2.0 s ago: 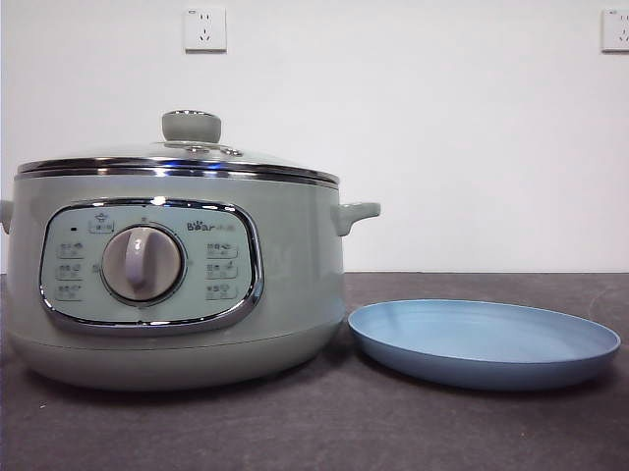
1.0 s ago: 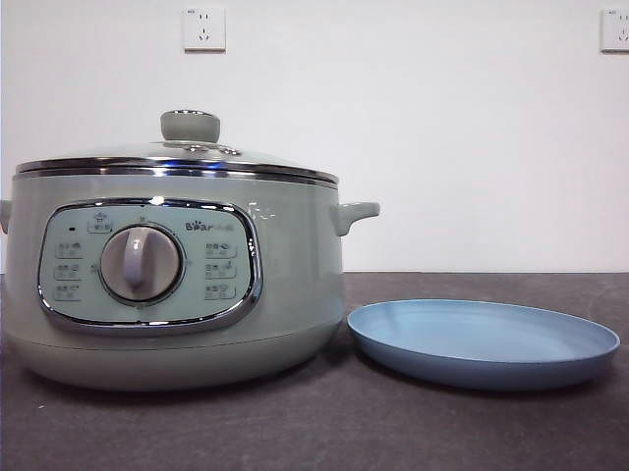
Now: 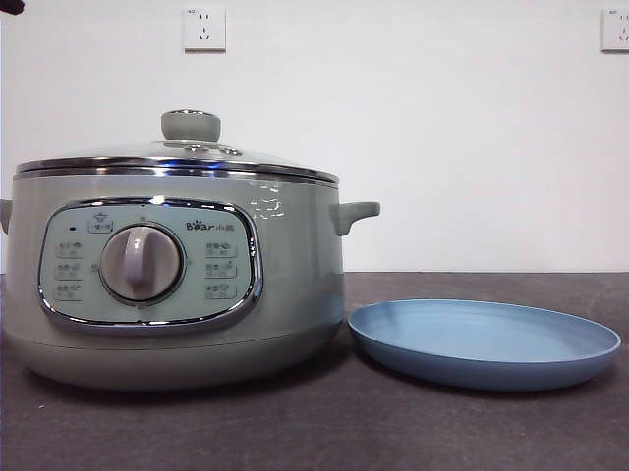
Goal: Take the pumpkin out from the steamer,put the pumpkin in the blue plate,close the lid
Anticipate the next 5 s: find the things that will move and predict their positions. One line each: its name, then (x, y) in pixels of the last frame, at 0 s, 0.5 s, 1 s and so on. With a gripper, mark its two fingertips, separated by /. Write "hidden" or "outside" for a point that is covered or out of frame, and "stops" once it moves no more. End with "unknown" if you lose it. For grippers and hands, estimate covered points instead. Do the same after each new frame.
glass steamer lid with knob: (180, 157) (180, 157) (180, 157) (180, 157) (180, 157) (180, 157) (177, 129) (158, 21) hidden hidden hidden
left gripper: (20, 10)/(23, 5) (31, 22)/(36, 16) (116, 55)/(179, 4) (169, 130)/(233, 99) (175, 137)/(240, 123) (176, 131)/(220, 129) (177, 129)/(221, 127) outside outside outside outside
right gripper: outside (609, 36)/(612, 41) (609, 44)/(613, 49) (612, 46)/(615, 51) (613, 46)/(616, 52) (613, 47)/(616, 52) (603, 39)/(609, 54) (551, 1)/(572, 62) (374, 0)/(429, 72) (181, 81)/(266, 118) (144, 219)/(232, 240)

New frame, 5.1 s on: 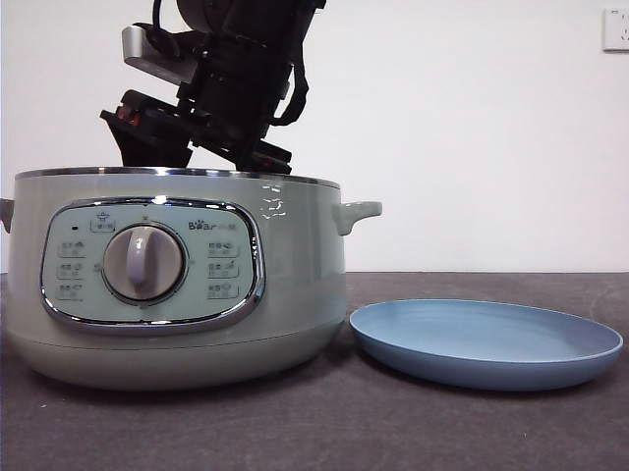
glass steamer lid with knob: hidden hidden hidden hidden hidden hidden (110, 20) (139, 67) (168, 116) (177, 138) (183, 157)
small orange pumpkin: hidden hidden (417, 62) (495, 167) (489, 280) (489, 318) stops
left gripper: outside outside outside outside outside outside outside (162, 67)/(209, 70) (168, 84)/(214, 86) (177, 113)/(224, 115) (180, 132)/(224, 132)
right gripper: (140, 235)/(228, 255) (202, 211)/(283, 215) (370, 67)/(460, 62) (441, 185)/(542, 158) (437, 294)/(537, 272) (432, 333)/(535, 313) (442, 216)/(543, 217) (484, 74)/(581, 95) (510, 40)/(608, 64) stops

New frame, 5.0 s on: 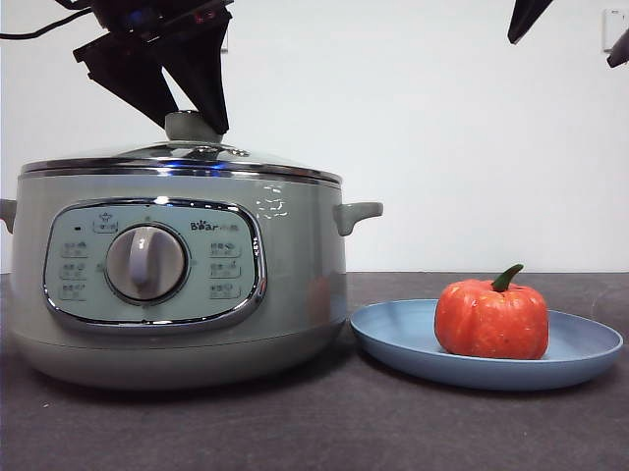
left gripper: (180, 132)/(224, 132) (147, 67)/(209, 42) outside outside outside outside outside outside outside outside outside
right gripper: (513, 42)/(611, 65) (532, 56)/(627, 73) outside (602, 48)/(606, 52) (603, 51)/(607, 55) (603, 51)/(607, 55) (603, 51)/(607, 55) (603, 51)/(607, 55) (603, 51)/(607, 55) (603, 51)/(607, 55) outside

